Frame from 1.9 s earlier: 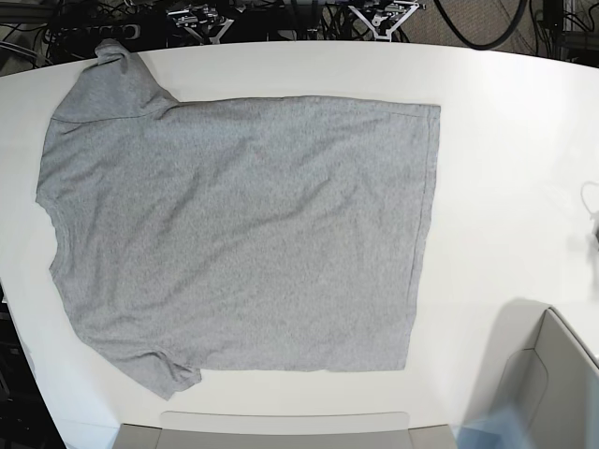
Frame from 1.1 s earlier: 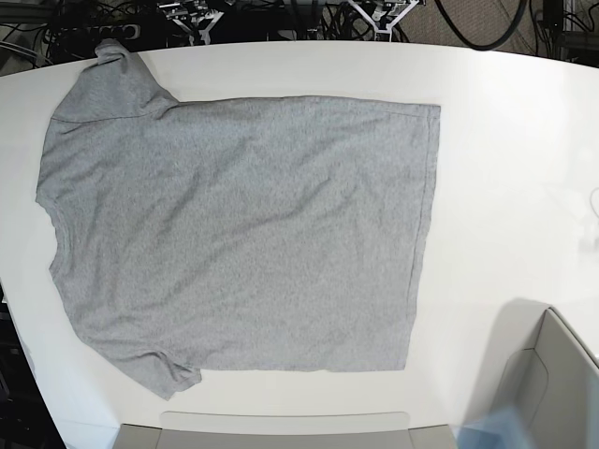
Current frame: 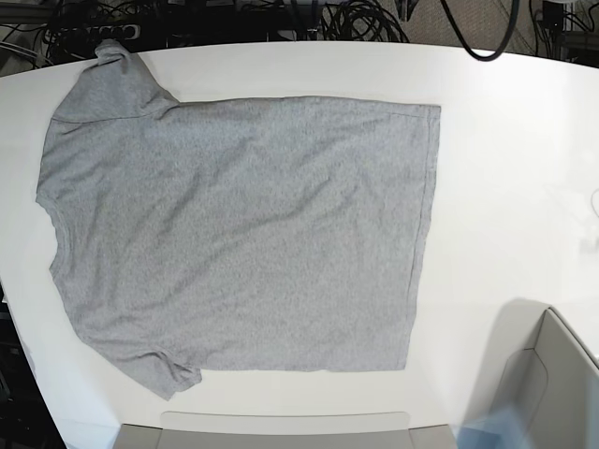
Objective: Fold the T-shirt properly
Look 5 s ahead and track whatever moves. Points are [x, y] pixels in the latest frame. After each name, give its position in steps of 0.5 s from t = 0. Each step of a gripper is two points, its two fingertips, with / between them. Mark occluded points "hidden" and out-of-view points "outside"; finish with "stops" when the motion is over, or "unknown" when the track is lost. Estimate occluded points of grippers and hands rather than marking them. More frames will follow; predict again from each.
grey T-shirt: [230, 230] [230, 230] [230, 230] [230, 230] [230, 230] [230, 230] [230, 230] [230, 230] [230, 230] [232, 224] [240, 205]
robot's left gripper: [405, 3]/[402, 3] [413, 3]/[410, 3] [415, 4]/[412, 4] [414, 4]/[410, 4] [415, 4]/[411, 3] [444, 19]/[429, 18] [437, 82]/[427, 83] [434, 96]/[425, 100] [418, 117]/[410, 120] [424, 105]/[423, 106] [437, 102]/[436, 103]
robot's right gripper: [158, 17]/[158, 17] [158, 20]/[158, 20] [79, 45]/[65, 40] [51, 71]/[38, 64] [76, 91]/[66, 81] [91, 96]/[81, 87] [92, 94]/[83, 85] [92, 91]/[83, 82] [108, 87]/[102, 82] [116, 66]/[115, 66] [87, 78]/[86, 77]

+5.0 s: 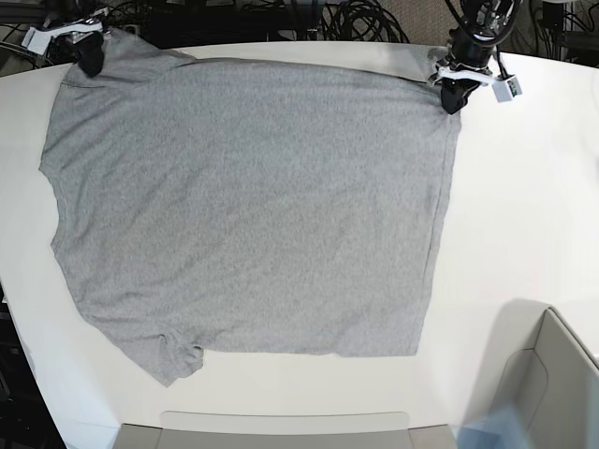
grey T-shirt: [240, 205] [240, 221] [241, 245] [244, 259] [245, 266] [245, 269] [245, 269] [245, 269] [245, 269] [256, 261] [284, 237]
robot's left gripper: [437, 102]/[436, 103] [443, 138]/[442, 139] [449, 193]/[448, 194] [458, 237]/[456, 238] [453, 257]/[452, 258] [462, 257]/[452, 264] [448, 218]/[438, 224] [441, 199]/[431, 204] [427, 200]/[426, 200] [460, 192]/[460, 193] [489, 151]/[488, 151]
robot's right gripper: [87, 78]/[86, 77] [78, 125]/[77, 124] [93, 189]/[92, 189] [96, 237]/[95, 237] [87, 262]/[86, 261] [105, 275]/[85, 273] [65, 228]/[46, 220] [68, 200]/[50, 193] [89, 191]/[76, 189] [81, 184]/[78, 183] [112, 159]/[109, 159]

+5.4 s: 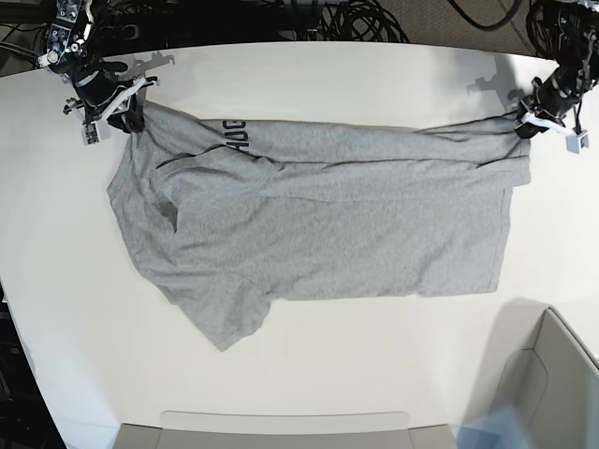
grey T-shirt: [310, 214] [300, 181] [305, 181] [306, 175] [332, 159] [332, 158] [332, 158] [332, 158] [319, 152] stops
robot's left gripper: [509, 108]/[508, 109] [514, 82]/[513, 82] [516, 69]/[510, 70] [526, 55]/[517, 55] [531, 70]/[522, 71] [540, 104]/[531, 104] [494, 164]/[483, 161] [482, 165]/[470, 162] stops
robot's right gripper: [134, 124]/[131, 125] [97, 109]/[95, 109] [104, 116]/[89, 118] [90, 121]/[69, 123] [63, 144]/[42, 143] [69, 173]/[47, 171] [168, 237]/[145, 244] [224, 239]/[205, 248] [196, 204]/[176, 213] [189, 264]/[168, 273] [206, 268]/[187, 275]

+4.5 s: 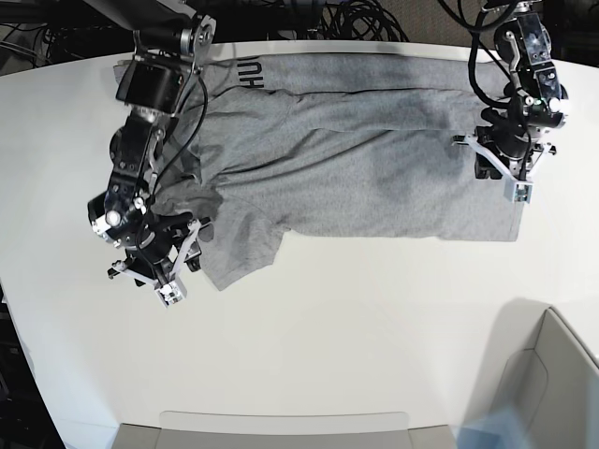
grey T-shirt: [314, 152] [314, 152] [314, 152] [314, 152] [316, 152] [318, 155] [323, 158] [332, 166] [333, 159] [331, 144] [330, 130]
robot's left gripper: [483, 165]/[472, 162] [483, 164]/[471, 161] [484, 171]/[472, 168] [527, 231]/[508, 231] [511, 224]/[494, 222] [498, 228]/[497, 228] [514, 234]/[513, 234] [521, 230]/[520, 230] [520, 197]/[519, 197] [524, 173]/[523, 172] [540, 150]/[539, 150]
robot's right gripper: [189, 264]/[168, 273] [206, 268]/[187, 275] [224, 264]/[206, 269] [222, 261]/[205, 266] [219, 260]/[202, 265] [209, 263]/[208, 263] [202, 278]/[201, 278] [202, 315]/[201, 316] [165, 278]/[164, 279] [150, 238]/[149, 238] [152, 199]/[151, 199]

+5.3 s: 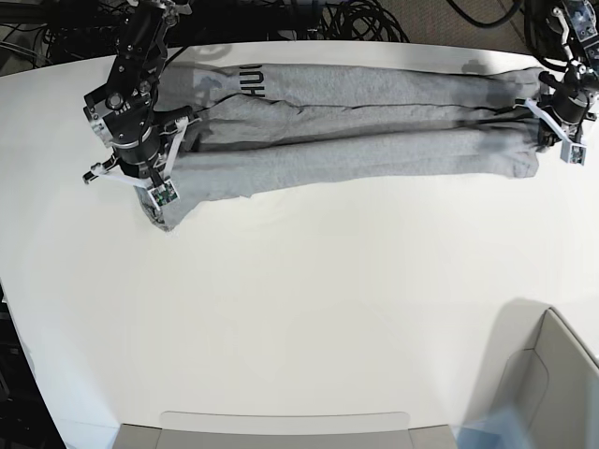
grey T-shirt: [328, 128] [322, 123] [322, 122] [322, 122] [329, 127] [335, 129] stops
robot's left gripper: [535, 136]/[534, 135] [533, 121]/[531, 120] [543, 121]/[522, 113] [548, 117]/[528, 111] [541, 115]/[523, 111] [511, 112]/[509, 111] [521, 115]/[517, 113] [555, 115]/[536, 109] [549, 119]/[526, 112] [535, 136]/[513, 127] [523, 134]/[521, 133]
robot's right gripper: [151, 172]/[150, 173] [153, 130]/[152, 130] [161, 117]/[145, 124] [162, 115]/[144, 124] [163, 117]/[144, 126] [163, 121]/[144, 130] [162, 124]/[144, 133] stops

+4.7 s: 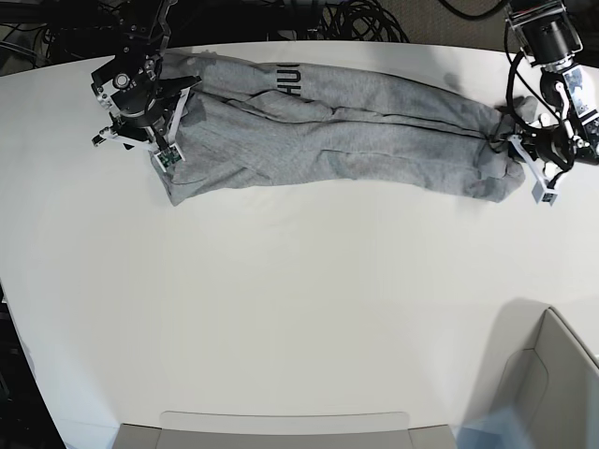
grey T-shirt: [332, 130] [342, 132] [356, 129] [357, 128] stops
robot's left gripper: [513, 140]/[498, 134] [544, 144]/[542, 143] [563, 144]/[561, 143] [570, 131]/[565, 128] [558, 167]/[550, 164] [583, 175]/[577, 173] [566, 177]/[565, 177] [527, 183]/[526, 183] [559, 160]/[547, 160] [578, 157]/[565, 157] [578, 138]/[565, 138]
robot's right gripper: [165, 126]/[146, 135] [165, 128]/[146, 137] [165, 128]/[146, 137] [166, 129]/[147, 137] [165, 128]/[147, 137] [165, 129]/[147, 137] [165, 128]/[146, 137] [156, 122]/[138, 131] [153, 128]/[135, 138] [157, 122]/[139, 131] [155, 126]/[137, 135]

